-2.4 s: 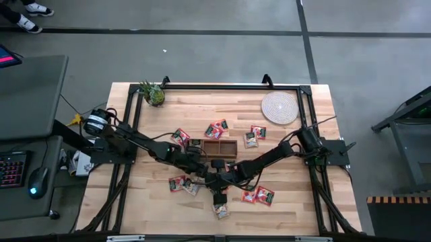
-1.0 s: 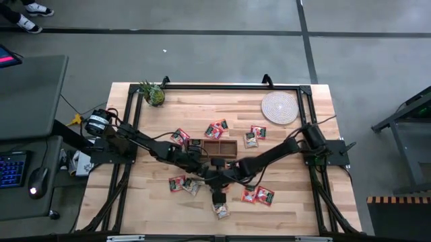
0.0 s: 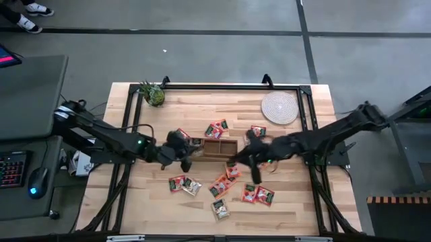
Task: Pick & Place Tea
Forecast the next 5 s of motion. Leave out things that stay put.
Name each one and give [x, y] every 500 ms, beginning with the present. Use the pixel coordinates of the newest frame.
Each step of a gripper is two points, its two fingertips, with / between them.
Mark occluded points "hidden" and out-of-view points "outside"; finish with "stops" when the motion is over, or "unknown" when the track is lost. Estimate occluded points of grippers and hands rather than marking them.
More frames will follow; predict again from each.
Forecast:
beige tea packet: [197, 151] [194, 145] [196, 141] [197, 139] [195, 140] [195, 143] stops
robot's left gripper: [197, 147]/[197, 147] [194, 145]/[194, 145] [194, 139]/[194, 139] [194, 132]/[194, 132] [191, 133]/[191, 133] [193, 137]/[193, 137] [193, 139]/[193, 139] [195, 137]/[195, 137] [195, 131]/[196, 136] [194, 138]/[194, 141] [183, 157]/[183, 161]
robot's right gripper: [230, 159]/[230, 159] [243, 149]/[243, 149] [243, 149]/[243, 149] [243, 147]/[243, 147] [243, 146]/[243, 146] [243, 145]/[243, 145] [243, 146]/[243, 146] [244, 146]/[244, 146] [244, 146]/[244, 146] [230, 156]/[230, 156] [210, 178]/[210, 177]

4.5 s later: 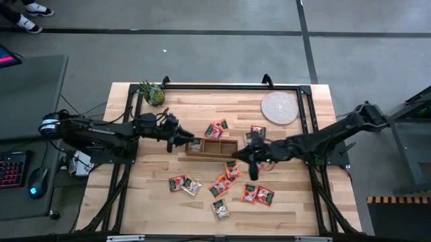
robot's left gripper: [194, 138]/[194, 141] [183, 157]/[183, 161] [173, 170]/[173, 173] [177, 182]/[178, 184] [178, 185]/[180, 187] [177, 185]/[179, 187] [177, 185]/[179, 187] [177, 190]/[180, 191] [178, 189]/[182, 190] [179, 190]/[183, 190] [183, 186]/[186, 186]
robot's right gripper: [230, 156]/[230, 156] [210, 178]/[210, 177] [199, 185]/[199, 185] [197, 184]/[197, 184] [197, 188]/[197, 188] stops

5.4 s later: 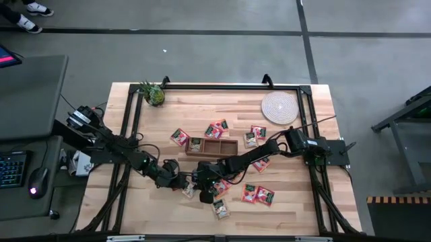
beige tea packet: [190, 189] [191, 188] [193, 187] [192, 179] [183, 163] [184, 150] [192, 142] stops
robot's left gripper: [184, 187]/[184, 187] [185, 187]/[185, 187] [188, 187]/[188, 187] [192, 181]/[192, 181] [184, 157]/[184, 157] [181, 142]/[181, 142] [189, 137]/[189, 137] [192, 139]/[192, 139] [192, 135]/[192, 135] [191, 139]/[191, 139] [190, 141]/[190, 141]
robot's right gripper: [195, 188]/[195, 188] [195, 189]/[195, 189] [193, 186]/[193, 185] [203, 171]/[203, 171] [211, 167]/[211, 167] [214, 167]/[214, 167] [227, 146]/[227, 146] [248, 139]/[248, 139] stops

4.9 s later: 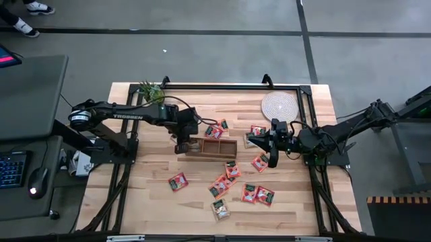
robot's left gripper: [190, 141]/[190, 141] [190, 142]/[190, 143] [191, 136]/[191, 141] [196, 127]/[197, 133] [195, 152]/[197, 159] [195, 177]/[199, 183] [204, 192]/[207, 198] [205, 202]/[207, 208] [205, 203]/[207, 209] [205, 203]/[208, 210] [208, 201]/[210, 207]
robot's right gripper: [248, 139]/[248, 139] [248, 139]/[248, 139] [248, 139]/[248, 139] [249, 143]/[249, 143] [246, 159]/[246, 159] [235, 183]/[235, 183] [228, 197]/[228, 197] [229, 212]/[229, 212] stops

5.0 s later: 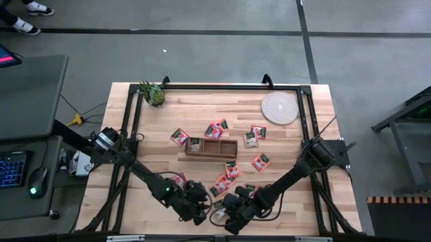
beige tea packet: [220, 209] [219, 210] [219, 210] [219, 210] [219, 210] [219, 208] [214, 198] [201, 184] hidden hidden hidden
robot's left gripper: [208, 201]/[210, 207] [207, 203]/[210, 208] [212, 208]/[215, 212] [213, 208]/[214, 208] [213, 208]/[214, 208] [213, 206]/[213, 206] [210, 198]/[210, 198] [198, 182]/[198, 182] [186, 152]/[186, 152] [191, 142]/[191, 142] [185, 143]/[185, 143]
robot's right gripper: [226, 213]/[226, 213] [226, 213]/[226, 213] [226, 213]/[226, 213] [226, 214]/[226, 214] [225, 214]/[225, 214] [230, 196]/[230, 196] [236, 184]/[236, 184] [238, 184]/[238, 184] [237, 183]/[237, 183] [232, 178]/[232, 178] [230, 173]/[230, 173]

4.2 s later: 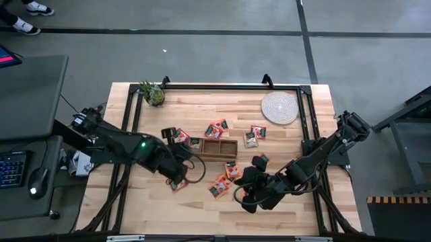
robot's left gripper: [186, 148]/[186, 148] [188, 142]/[188, 142] [187, 140]/[187, 140] [189, 141]/[189, 141] [191, 143]/[191, 143] [191, 140]/[191, 145] [192, 136]/[192, 143] [203, 116]/[205, 123] [220, 100]/[223, 105] [230, 110]/[232, 111] [240, 121]/[242, 123]
robot's right gripper: [234, 182]/[234, 182] [231, 175]/[231, 175] [229, 171]/[229, 171] [228, 168]/[228, 168] [227, 168]/[228, 168] [228, 168]/[228, 168] [242, 153]/[242, 153] [261, 134]/[261, 134] [262, 132]/[262, 132] [258, 135]/[258, 135] [259, 140]/[259, 140]

